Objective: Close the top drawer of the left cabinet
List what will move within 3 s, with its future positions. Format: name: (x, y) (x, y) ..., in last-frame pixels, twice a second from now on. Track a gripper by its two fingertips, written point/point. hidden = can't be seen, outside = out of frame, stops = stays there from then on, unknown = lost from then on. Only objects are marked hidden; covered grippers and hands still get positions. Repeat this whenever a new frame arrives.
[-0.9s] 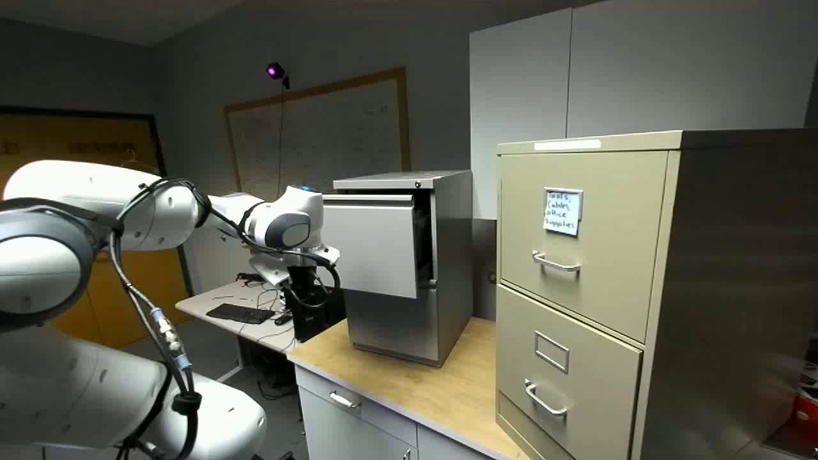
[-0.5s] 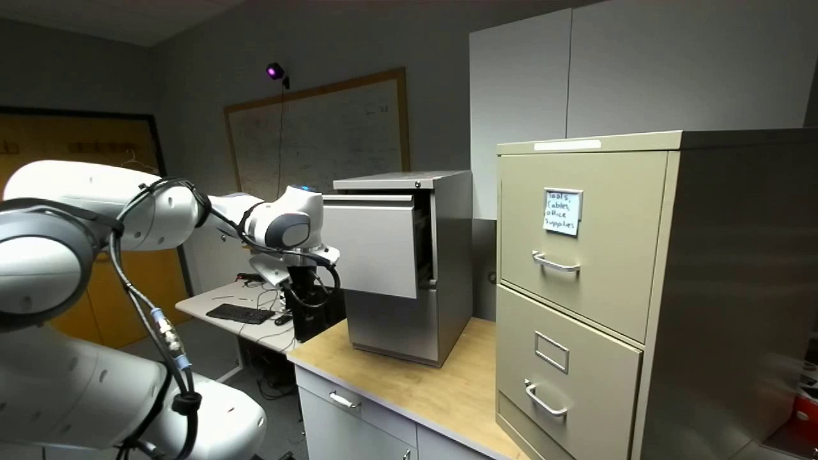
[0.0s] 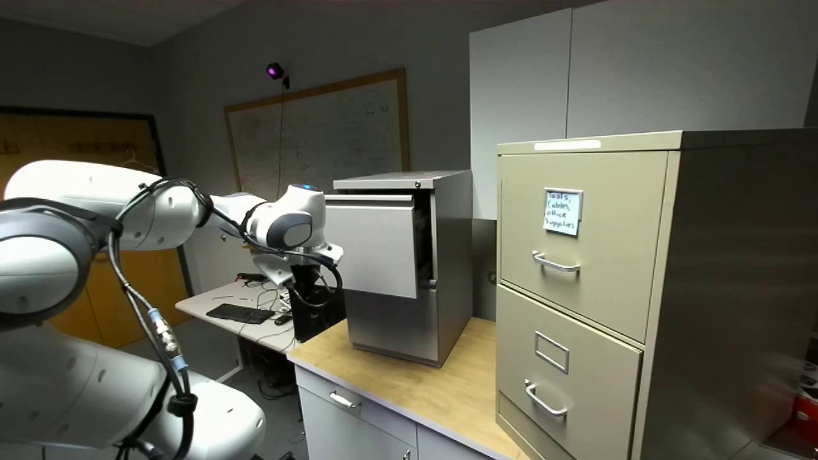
gripper: (312, 322)/(296, 306) (334, 297)/(321, 282) (351, 253)/(346, 249) (363, 220)/(363, 220) (368, 213)/(367, 212) (372, 216)/(371, 215) (377, 215)/(377, 215)

